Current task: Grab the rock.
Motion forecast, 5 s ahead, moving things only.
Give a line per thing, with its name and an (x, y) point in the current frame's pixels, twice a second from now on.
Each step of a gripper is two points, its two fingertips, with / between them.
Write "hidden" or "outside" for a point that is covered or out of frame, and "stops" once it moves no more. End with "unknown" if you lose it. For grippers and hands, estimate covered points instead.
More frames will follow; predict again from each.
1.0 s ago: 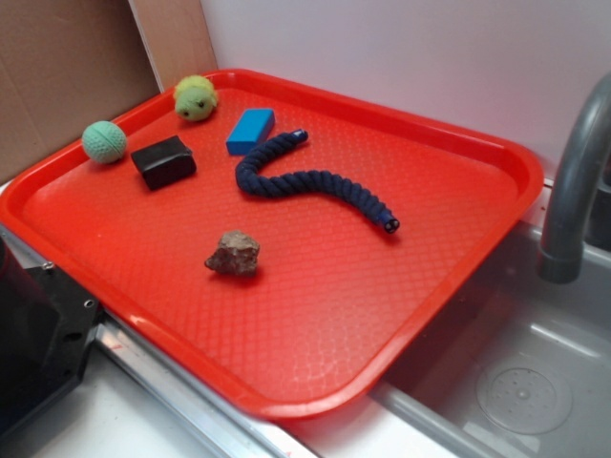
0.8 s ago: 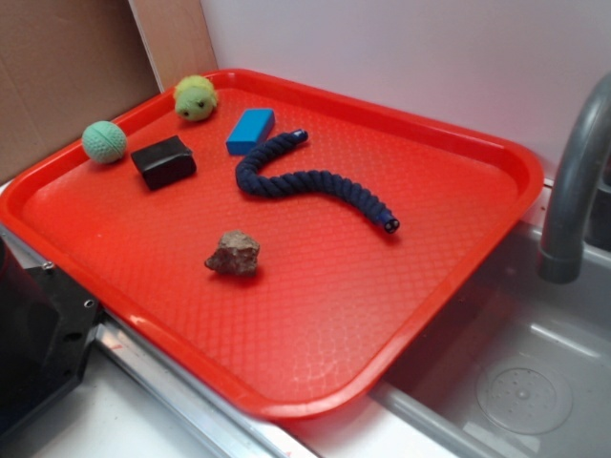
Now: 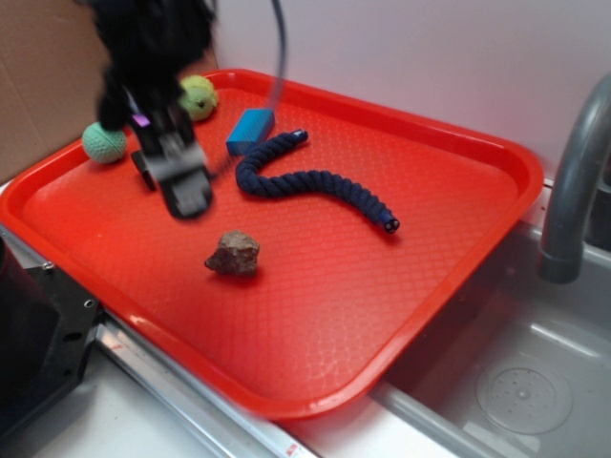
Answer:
brown rock: (234, 254) (234, 254) (234, 254) (238, 261) (249, 266) (240, 262) (240, 262) (240, 262) (240, 262) (237, 265) (233, 268)
robot's right gripper: (182, 138)/(207, 182) (265, 225)/(259, 284) (241, 209)/(235, 261) (249, 256)/(243, 303) (252, 257)/(250, 294) (218, 159)/(226, 173) (150, 14)/(163, 18) (196, 142)/(218, 175) (215, 212)/(259, 247) (246, 238)/(286, 272) (264, 250)/(298, 284)

